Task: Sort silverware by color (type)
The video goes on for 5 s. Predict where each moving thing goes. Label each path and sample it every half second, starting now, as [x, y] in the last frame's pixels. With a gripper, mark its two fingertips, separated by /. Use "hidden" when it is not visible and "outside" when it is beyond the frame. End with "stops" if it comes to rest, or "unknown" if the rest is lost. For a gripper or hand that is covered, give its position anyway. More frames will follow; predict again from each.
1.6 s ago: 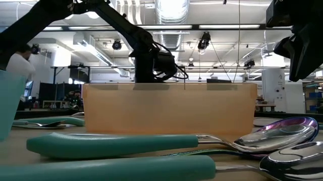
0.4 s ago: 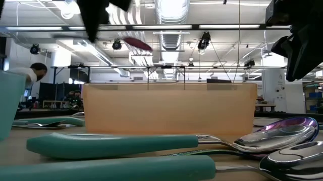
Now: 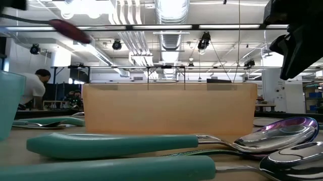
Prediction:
robot's left gripper: outside outside outside [59, 61]/[53, 60] [91, 81]/[89, 82] [102, 90]/[101, 91] [109, 96]/[109, 97] [105, 99]/[105, 100] [102, 109]/[103, 111] [99, 111]/[100, 113] [95, 116]/[96, 119]

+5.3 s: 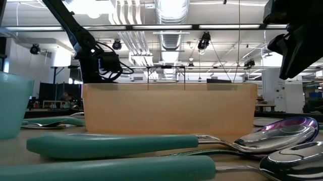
teal-handled fork: [96, 116] [119, 98] [142, 80] [163, 61] [176, 35] [182, 25] [185, 27] [186, 25] stops
robot's left gripper: [95, 118]/[95, 118] [97, 109]/[97, 110] [132, 84]/[133, 84] [170, 58]/[170, 58] [184, 30]/[185, 29] [184, 24]/[185, 23] [189, 27]/[190, 26] [189, 24]/[190, 23] [189, 26]/[190, 25] [191, 22]/[192, 21] [191, 22]/[192, 20]
robot's right gripper: [289, 76]/[284, 77] [289, 76]/[284, 77] [288, 76]/[283, 77] [293, 76]/[286, 77] [281, 72]/[276, 73] [235, 17]/[233, 24] outside [202, 3]/[202, 10] [199, 9]/[200, 13] [194, 1]/[196, 14] [193, 5]/[194, 10]

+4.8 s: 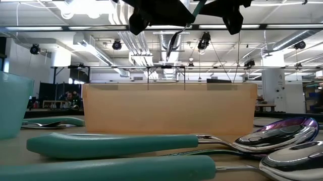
teal-handled fork: [187, 24] [188, 25] [191, 38] [217, 28] [247, 2] hidden hidden hidden hidden hidden hidden
robot's left gripper: [191, 21]/[192, 20] [190, 23]/[194, 18] [188, 24]/[193, 19] [180, 31]/[185, 29] [168, 47]/[173, 47] [168, 49]/[172, 48] [164, 54]/[169, 54] [160, 65]/[163, 64] [146, 68]/[148, 69] [144, 64]/[146, 65] [148, 71]/[149, 72]
robot's right gripper: [193, 3]/[195, 13] [193, 6]/[194, 10] [193, 10]/[194, 14] [210, 10]/[209, 15] outside outside outside outside outside/[318, 26] [261, 27]/[259, 29] [259, 48]/[260, 47]

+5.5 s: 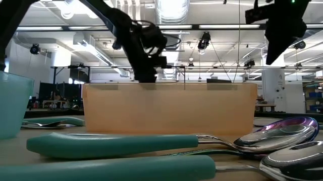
wooden-handled knife: hidden hidden hidden hidden hidden [167, 69] [168, 90] [169, 125] stops
robot's left gripper: [155, 97]/[156, 98] [150, 108]/[152, 109] [143, 115]/[144, 116] [142, 116]/[142, 116] [151, 95]/[151, 95] [142, 68]/[142, 68] [133, 73]/[132, 70] [138, 79]/[133, 72] [137, 79]/[133, 72] [135, 79]/[130, 72] [135, 79]/[130, 72]
robot's right gripper: [269, 64]/[269, 62] [273, 70]/[273, 67] [273, 70]/[272, 67] [272, 70]/[272, 67] [273, 70]/[272, 67] [268, 69]/[268, 66] [265, 68]/[265, 65] [290, 80]/[285, 77] [297, 103]/[287, 101] [303, 117]/[292, 115] [307, 128]/[298, 125]

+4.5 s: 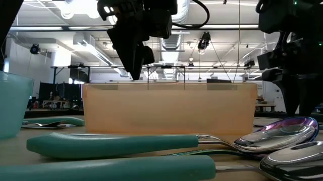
iridescent purple spoon: [295, 126] [296, 124] [296, 123] [286, 111] [259, 82] [223, 64] [198, 56] [189, 50] [187, 48] [184, 47] [173, 52]
robot's left gripper: [135, 79]/[130, 72] [135, 79]/[130, 72] [140, 80]/[135, 73] [139, 83]/[132, 77] [126, 84]/[119, 79] [144, 62]/[141, 62] [167, 47]/[172, 46] [168, 32]/[174, 29] [168, 28]/[174, 25] [175, 24]/[176, 24] [169, 26]/[169, 26]
robot's right gripper: [303, 117]/[292, 115] [307, 128]/[298, 125] [306, 128]/[305, 128] [295, 109]/[294, 109] [263, 79]/[262, 79] [211, 61]/[210, 61] [191, 52]/[192, 53] [185, 44]/[185, 44] [181, 36]/[181, 36] stops

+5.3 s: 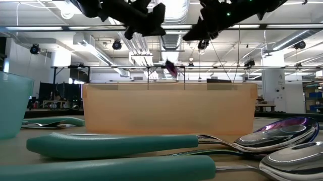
iridescent purple spoon: [168, 54] [116, 32] hidden hidden hidden hidden hidden hidden hidden hidden hidden
robot's left gripper: [164, 32]/[164, 32] [132, 8]/[132, 8] outside outside outside outside outside outside outside outside outside
robot's right gripper: [184, 38]/[186, 39] [225, 67]/[225, 67] [240, 74]/[240, 74] [243, 76]/[243, 75] [249, 78]/[249, 77] [249, 78]/[249, 77] [247, 77]/[248, 77] [246, 77]/[246, 76] stops

